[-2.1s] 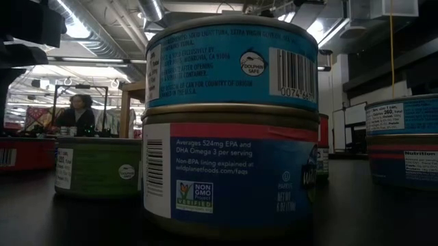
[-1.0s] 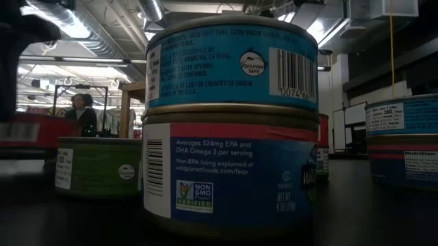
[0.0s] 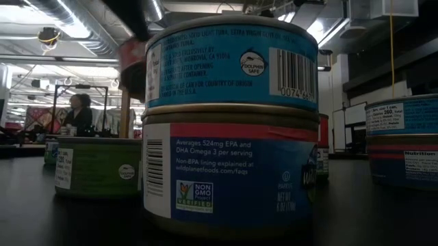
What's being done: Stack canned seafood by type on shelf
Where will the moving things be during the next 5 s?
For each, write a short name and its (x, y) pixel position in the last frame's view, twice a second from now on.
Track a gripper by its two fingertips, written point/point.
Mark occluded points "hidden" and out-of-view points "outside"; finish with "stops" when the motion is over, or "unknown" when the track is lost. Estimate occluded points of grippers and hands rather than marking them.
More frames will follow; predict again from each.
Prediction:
red can: (153, 66) (186, 36) (213, 12) (227, 14) hidden hidden hidden hidden hidden hidden hidden
left gripper: (144, 42)/(163, 52) (177, 20)/(193, 27) (208, 0)/(220, 4) (222, 1)/(233, 8) (224, 19)/(235, 25) (226, 36)/(237, 42) (229, 47)/(240, 52) (230, 47)/(242, 53) (231, 48)/(242, 53) stops

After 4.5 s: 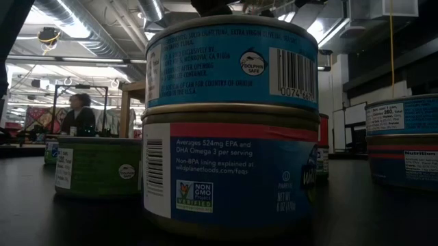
left gripper: (231, 49)/(243, 54) (230, 47)/(245, 52) (228, 45)/(248, 50) (231, 33)/(252, 38) outside outside outside outside outside outside outside
right gripper: outside outside outside outside outside (346, 87)/(302, 76) (340, 109)/(290, 99) (334, 130)/(278, 121) (317, 137)/(272, 129) (303, 131)/(272, 125) (295, 122)/(269, 118)

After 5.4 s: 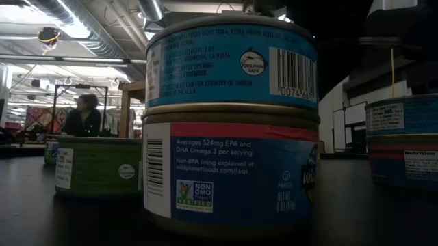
right gripper: (293, 120)/(267, 115) (275, 85)/(252, 83) (247, 26)/(224, 25) outside (229, 26)/(219, 29) (230, 38)/(221, 40) (233, 54)/(223, 57) (234, 57)/(223, 59) (236, 57)/(220, 58) (237, 57)/(218, 58) (257, 27)/(236, 29)

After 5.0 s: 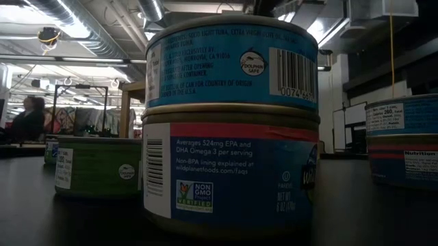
turquoise tuna can: (231, 66) (231, 66) (231, 66) (231, 66) (231, 66) (231, 66) (231, 66) (228, 61) (212, 64) (233, 62) (130, 98)
blue Wild Planet can: (231, 171) (231, 171) (231, 171) (231, 171) (231, 171) (231, 171) (231, 171) (230, 170) (212, 167) (198, 163) (195, 163)
green tuna can: (112, 168) (112, 168) (112, 168) (112, 168) (112, 168) (112, 168) (112, 168) (110, 168) (106, 166) (102, 164) (98, 163)
right gripper: (257, 27)/(236, 29) outside outside outside outside (341, 48)/(287, 44) (336, 52)/(285, 55) (319, 105)/(279, 91) (291, 106)/(274, 90) (275, 118)/(272, 103) (270, 122)/(268, 109)

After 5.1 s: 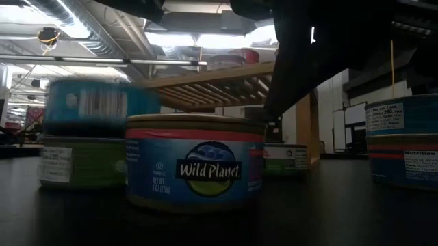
turquoise tuna can: (101, 108) (100, 117) (100, 117) (105, 118) (118, 120) (126, 120) (131, 109) (144, 72) (162, 34) (176, 33) (182, 56)
green tuna can: (97, 163) (95, 163) (95, 163) (101, 163) (115, 162) (124, 162) stops
left gripper: outside (109, 27)/(146, 48) (48, 71)/(104, 76) (26, 101)/(83, 95) (64, 110)/(94, 102) (88, 113)/(101, 104) (95, 98)/(108, 90) (111, 55)/(125, 49) (140, 17)/(159, 14) (165, 20)/(177, 20) (177, 46)/(179, 44)
right gripper: (268, 121)/(267, 109) (268, 119)/(267, 108) (264, 113)/(260, 104) (257, 109)/(252, 100) (247, 106)/(242, 98) (242, 105)/(235, 97) (240, 97)/(234, 89) (235, 68)/(230, 60) outside outside outside

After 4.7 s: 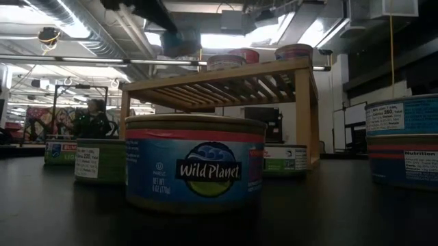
turquoise tuna can: (180, 43) (184, 64) (185, 68) (185, 71) (185, 74) (185, 74) (185, 74) (185, 74) hidden hidden hidden
blue Wild Planet can: (195, 163) (195, 163) (195, 163) (195, 163) (195, 163) (195, 163) (195, 163) (195, 163) (205, 160) (218, 157) (224, 146)
left gripper: (174, 33)/(179, 33) (179, 55)/(179, 52) (176, 42)/(183, 42) (173, 29)/(187, 32) (171, 18)/(190, 24) outside (113, 115)/(160, 103) (113, 136)/(159, 122) (148, 141)/(177, 130) (192, 140)/(201, 133) (212, 122)/(214, 117)
right gripper: outside outside outside outside outside outside (305, 23)/(261, 23) (305, 23)/(261, 23) (296, 43)/(259, 40) (284, 69)/(256, 63) (280, 90)/(255, 83)

